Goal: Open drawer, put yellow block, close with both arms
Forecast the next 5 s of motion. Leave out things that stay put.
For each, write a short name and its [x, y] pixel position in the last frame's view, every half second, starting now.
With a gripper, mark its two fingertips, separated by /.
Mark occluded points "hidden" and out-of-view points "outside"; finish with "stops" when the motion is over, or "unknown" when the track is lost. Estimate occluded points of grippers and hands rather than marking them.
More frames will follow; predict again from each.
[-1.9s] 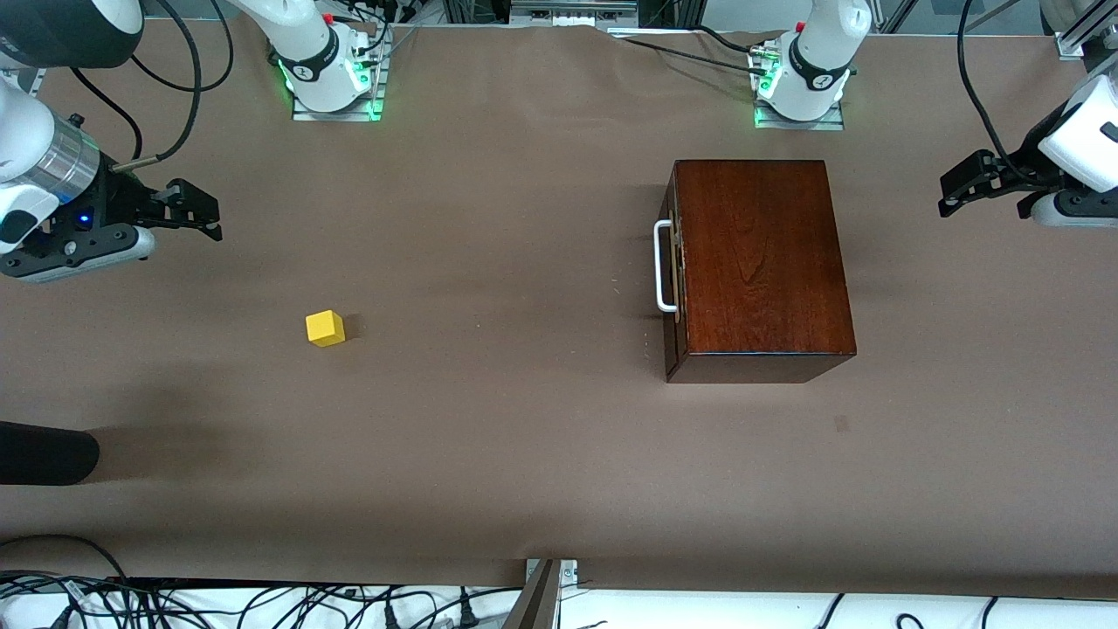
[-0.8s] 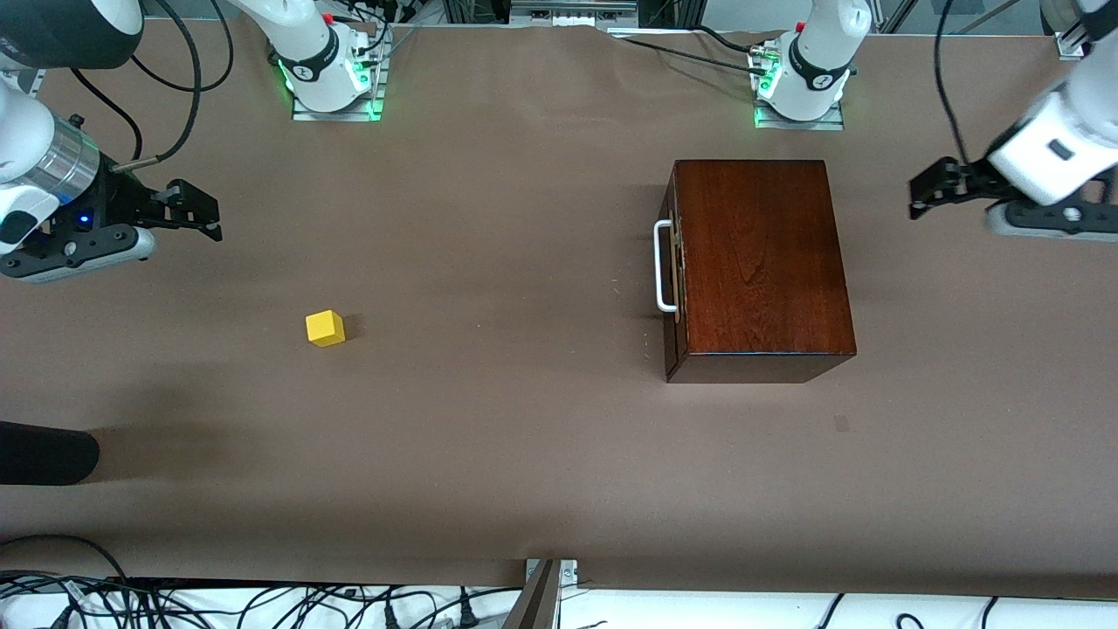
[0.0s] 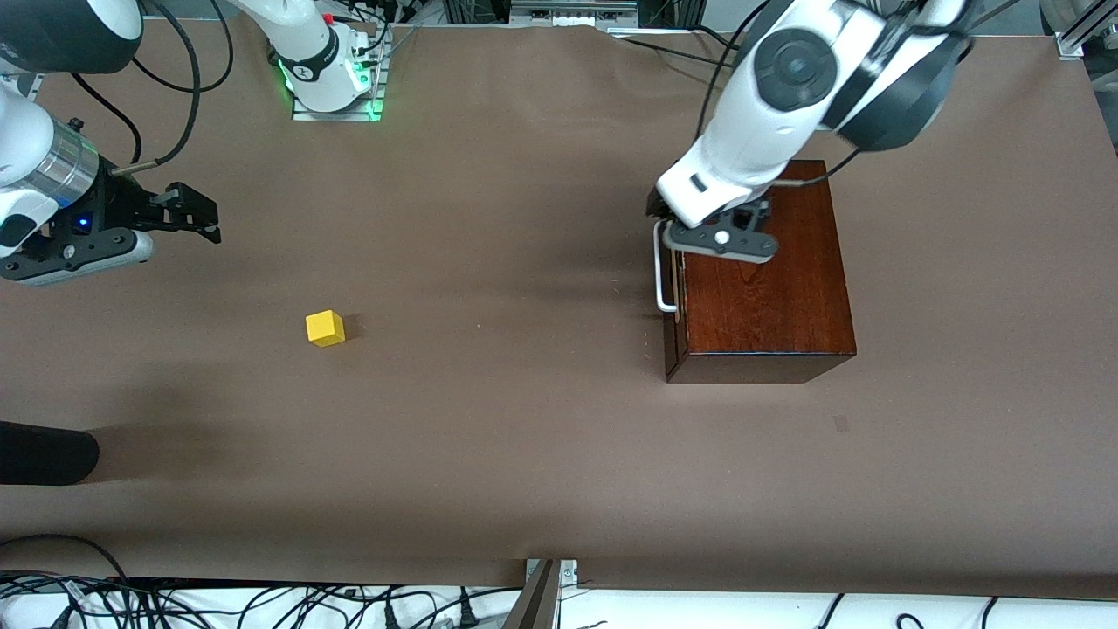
wooden drawer with white handle: [748, 267] [748, 267] [748, 267] [748, 267] [748, 267] [740, 267] [719, 267] [704, 267] [690, 267] stops
robot's left gripper: [661, 224]/[721, 234] [625, 242]/[679, 251] [625, 247]/[676, 255] [615, 246]/[665, 251] [614, 252]/[662, 255] [602, 259]/[650, 263] [578, 257]/[627, 261] [551, 253]/[600, 258] [551, 251]/[599, 256] [533, 239]/[581, 246] [583, 243]/[637, 242]
robot's right gripper: [148, 257]/[216, 240] [148, 258]/[215, 241] [148, 258]/[215, 241] [146, 259]/[214, 242] [144, 266]/[212, 250] [144, 267]/[212, 251] [156, 270]/[222, 253] [181, 282]/[242, 267] [223, 305]/[278, 292] [254, 315]/[305, 303] [286, 329]/[333, 317]

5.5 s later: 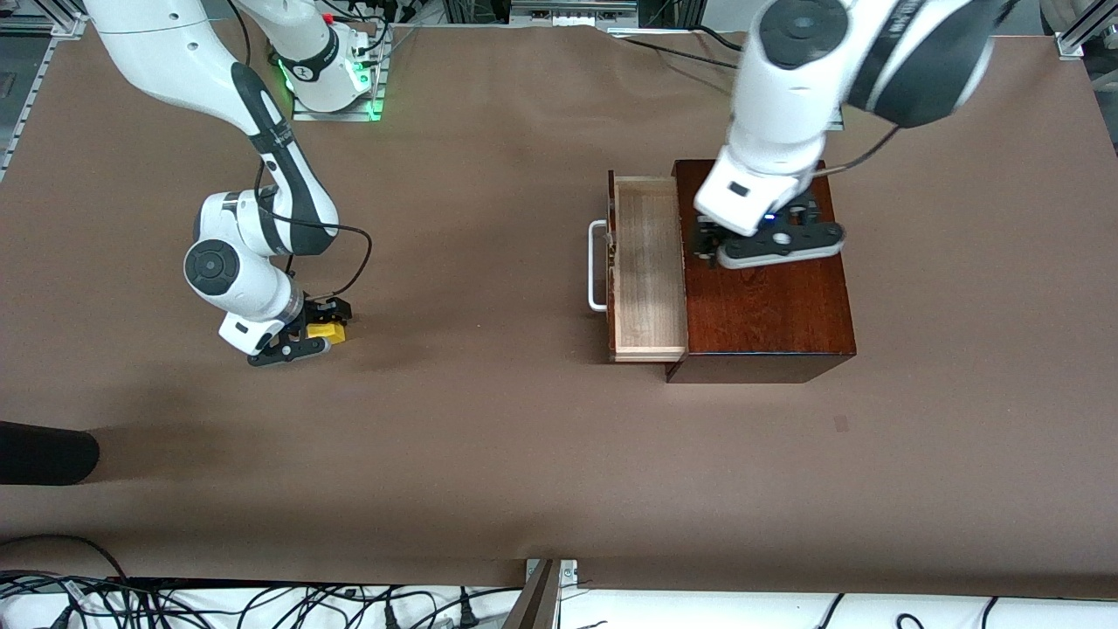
yellow block: [325, 327] [331, 328] [336, 328] [378, 316] [494, 255] [596, 212] [640, 213] [645, 222] [644, 231] stops
robot's left gripper: [711, 261]/[776, 252] [857, 257]/[929, 255] [917, 257]/[992, 258] stops
robot's right gripper: [296, 332]/[341, 322] [310, 332]/[336, 326] [317, 335]/[345, 327] [354, 328]/[382, 312] [477, 263]/[500, 238] [594, 219]/[607, 192] [636, 226]/[642, 201] [644, 235]/[646, 211] [642, 246]/[641, 221] stops

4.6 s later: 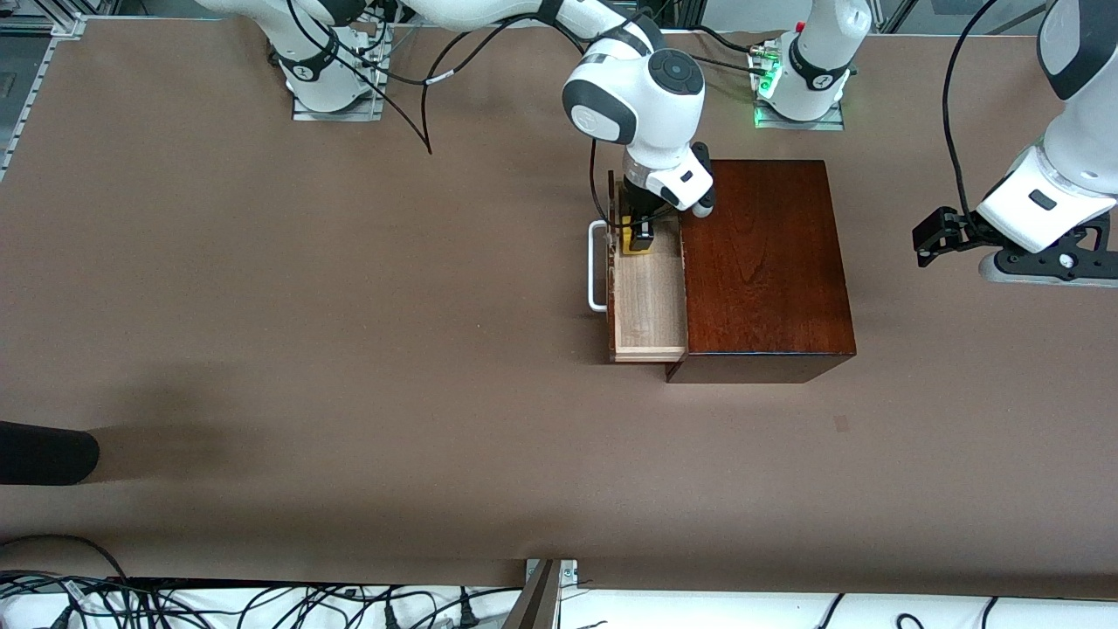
yellow block: [638, 234] [638, 234] [638, 234] [638, 234] [638, 234] [638, 234] [638, 234] [644, 235] [660, 236] hidden hidden
wooden drawer with white handle: [683, 267] [683, 267] [683, 267] [683, 267] [683, 267] [683, 267] [683, 267] [691, 267] [710, 267] [737, 267] [746, 267]
robot's left gripper: [923, 259]/[998, 263] [923, 259]/[998, 263] [911, 259]/[983, 264] [833, 240]/[895, 265] [696, 206]/[737, 252] [575, 205]/[598, 255] [565, 244]/[576, 289] [583, 244]/[592, 289] [608, 245]/[615, 291] [627, 244]/[632, 291] [648, 248]/[656, 296]
robot's right gripper: [635, 249]/[634, 225] [642, 256]/[641, 216] [611, 263]/[621, 216] [409, 348]/[459, 294] [211, 334]/[281, 286] [121, 243]/[193, 217] [141, 257]/[208, 239] [121, 244]/[192, 226] stops

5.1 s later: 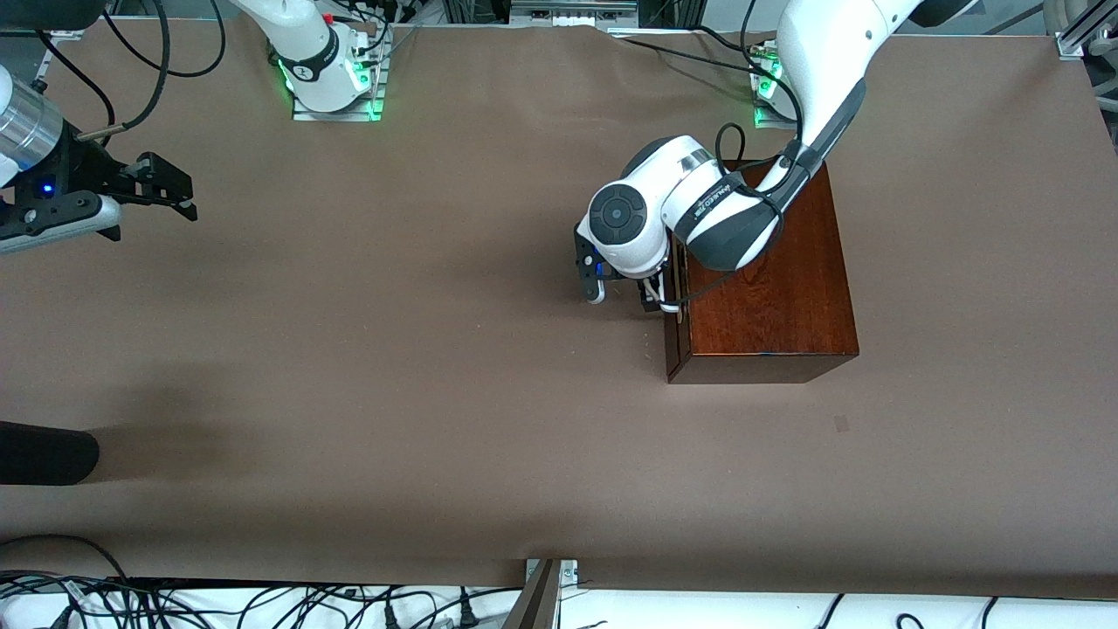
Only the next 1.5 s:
robot's left gripper: [648, 248]/[656, 296] [693, 242]/[715, 295] [851, 282]/[904, 332] [930, 289]/[1011, 321]

